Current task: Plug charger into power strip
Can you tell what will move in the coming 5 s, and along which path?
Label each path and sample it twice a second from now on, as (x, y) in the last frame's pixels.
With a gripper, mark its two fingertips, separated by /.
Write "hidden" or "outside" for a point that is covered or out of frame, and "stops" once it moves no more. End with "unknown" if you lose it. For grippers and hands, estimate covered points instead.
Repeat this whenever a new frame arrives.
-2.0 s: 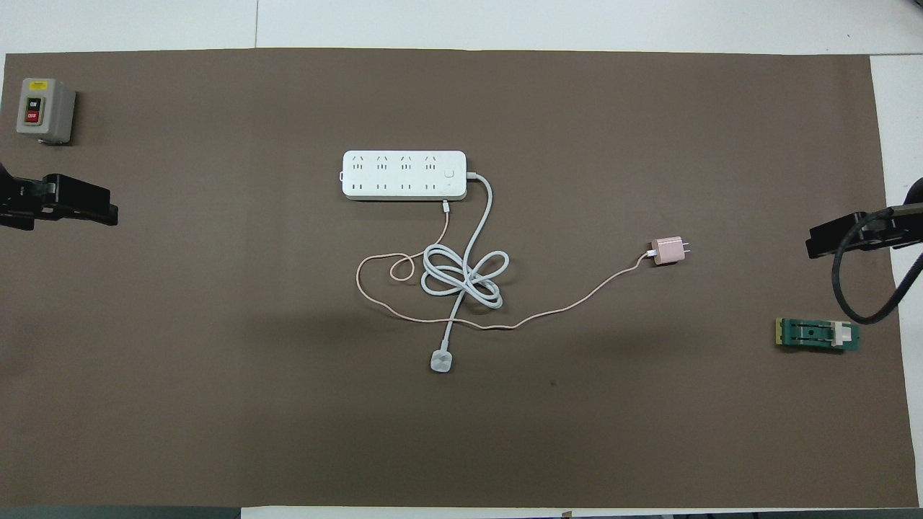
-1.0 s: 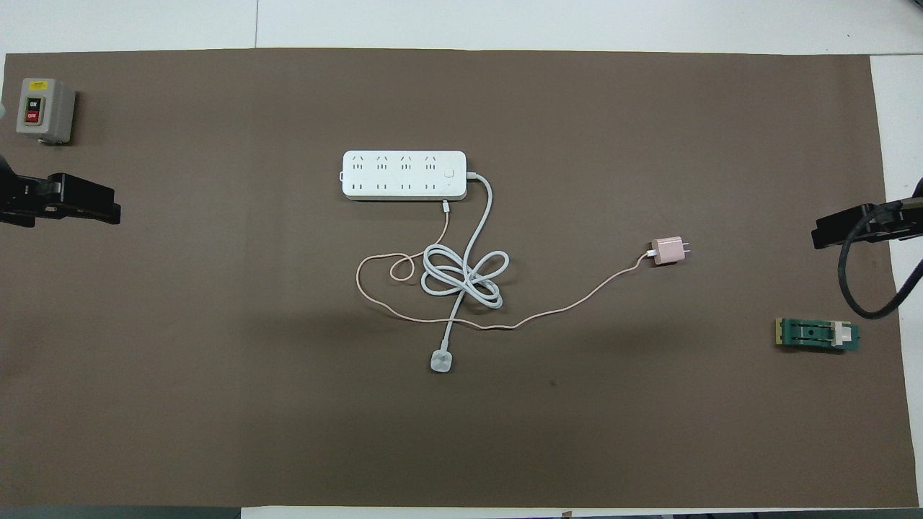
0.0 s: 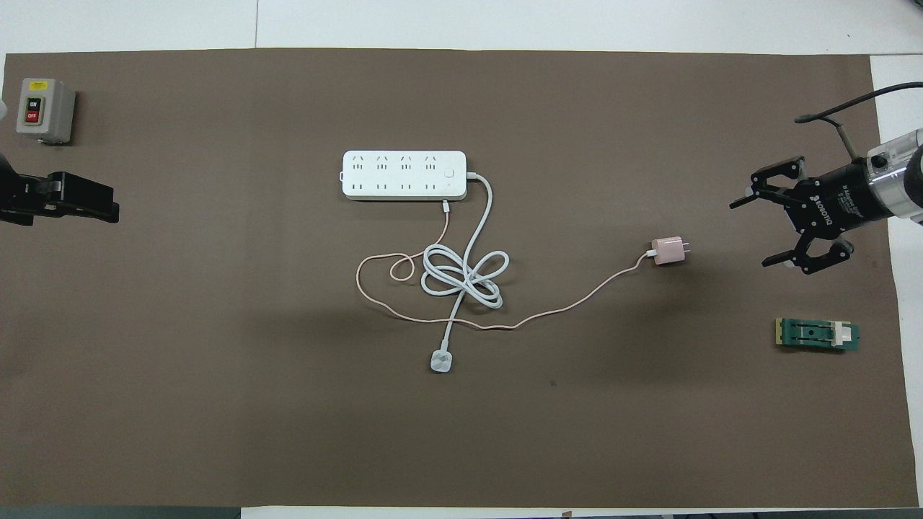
pink charger with cable: (668, 251) (668, 251) (668, 251) (668, 251) (667, 254) (655, 247) (626, 219) (569, 199) (495, 193) (423, 192) (369, 218)
robot's left gripper: (109, 213)/(28, 216) (116, 210)/(37, 214) (117, 210)/(37, 214) (117, 211)/(38, 214) (118, 211)/(39, 214) (120, 210)/(42, 214) (139, 194)/(65, 197) (153, 190)/(86, 197) (222, 171)/(175, 189) (295, 112)/(286, 145) (335, 144)/(337, 162)
robot's right gripper: (765, 259)/(734, 206) (725, 257)/(708, 205) (686, 274)/(672, 226) (680, 277)/(667, 229) (674, 274)/(664, 239) (666, 265)/(660, 240) (645, 232)/(638, 205) (564, 215)/(557, 184) (472, 206)/(469, 173) (398, 212)/(399, 178) (375, 235)/(374, 201)

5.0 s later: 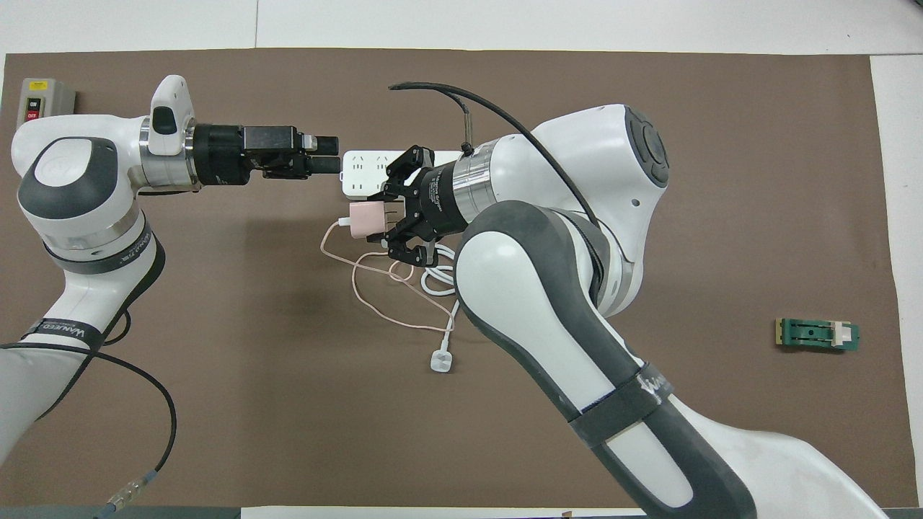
pink charger with cable: (368, 219) (365, 213) (363, 210) (362, 209) (361, 209) (359, 209) (356, 208) (356, 208) (344, 182) (306, 154) (204, 175)
robot's left gripper: (335, 144)/(337, 162) (329, 174)/(334, 191) (326, 189)/(334, 206) (342, 194)/(351, 208) (349, 194)/(360, 209) (349, 193)/(361, 207) (360, 195)/(364, 200) (360, 193)/(363, 197) (338, 161)/(342, 166) (279, 136)/(274, 142) (210, 164)/(195, 170)
robot's right gripper: (375, 236)/(374, 202) (369, 233)/(367, 200) (369, 226)/(367, 192) (368, 226)/(366, 193) (368, 226)/(366, 193) (367, 227)/(365, 193) (365, 224)/(363, 191) (366, 232)/(365, 183) (393, 219)/(394, 154) (480, 166)/(484, 98) (580, 155)/(573, 83)

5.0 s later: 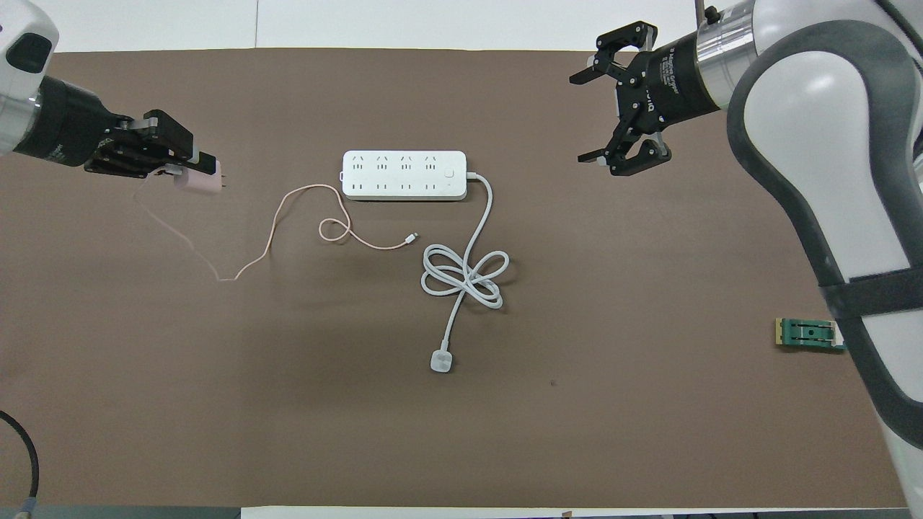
pink charger with cable: (200, 176) (178, 179) (175, 171) (207, 153) (270, 150) (325, 154) (343, 163) (353, 168) (355, 179) stops
robot's left gripper: (209, 165)/(194, 171) (162, 168)/(144, 175) (185, 173)/(167, 187) (210, 139)/(200, 160) (286, 144)/(285, 164) (318, 150)/(320, 168) (343, 158)/(344, 175) (347, 163)/(348, 179) (349, 172)/(350, 188) stops
robot's right gripper: (583, 155)/(575, 84) (684, 166)/(639, 114) (787, 154)/(716, 143) (870, 179)/(790, 186) (892, 240)/(811, 245) (890, 241)/(810, 245) (893, 241)/(812, 246) (897, 241)/(816, 246) (906, 242)/(824, 245) stops

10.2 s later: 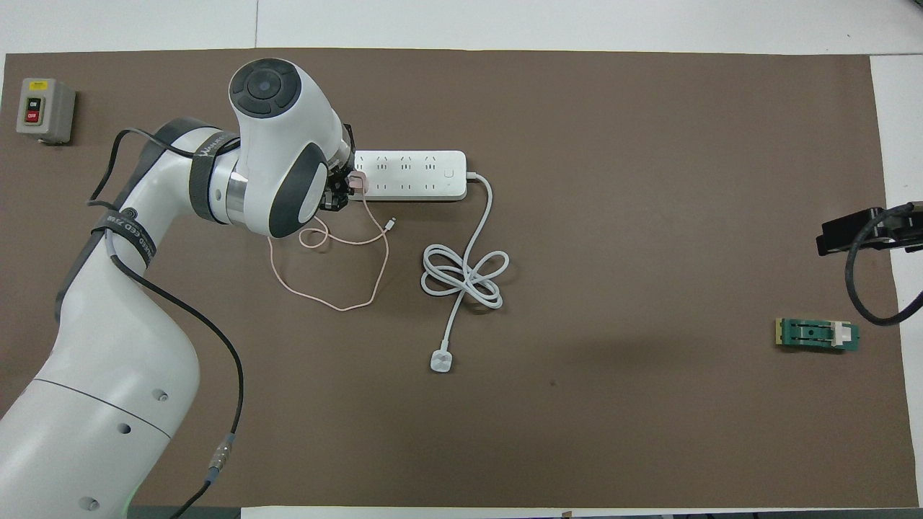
robot's left gripper: (350, 173)/(348, 189) (350, 174)/(347, 190) (349, 174)/(347, 190) (349, 176)/(348, 192) (349, 174)/(348, 193) (348, 157)/(346, 207) (273, 113)/(265, 173) (234, 112)/(208, 173) (125, 114)/(66, 157) (46, 171)/outside (63, 207)/outside

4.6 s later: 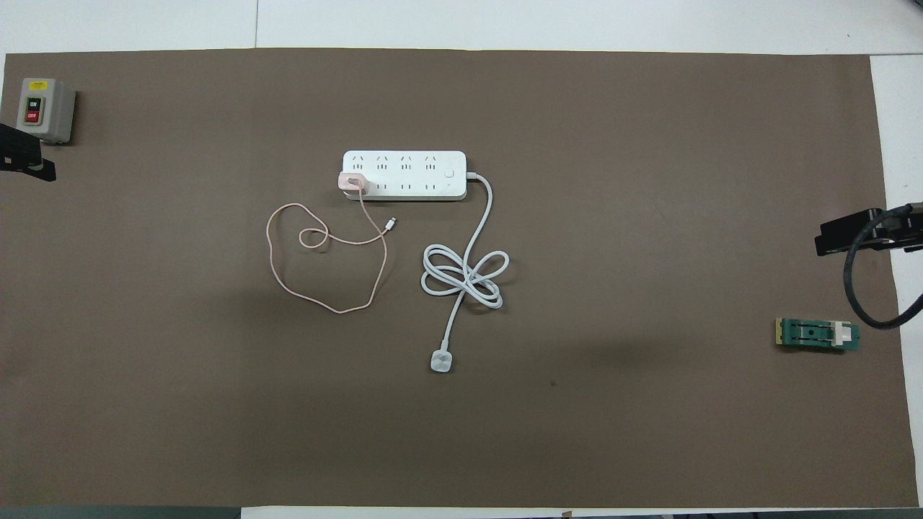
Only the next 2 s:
robot's left gripper: (41, 174)/outside (76, 214)/outside (114, 230)/(40, 246) (92, 219)/(10, 232) (94, 219)/(11, 233)

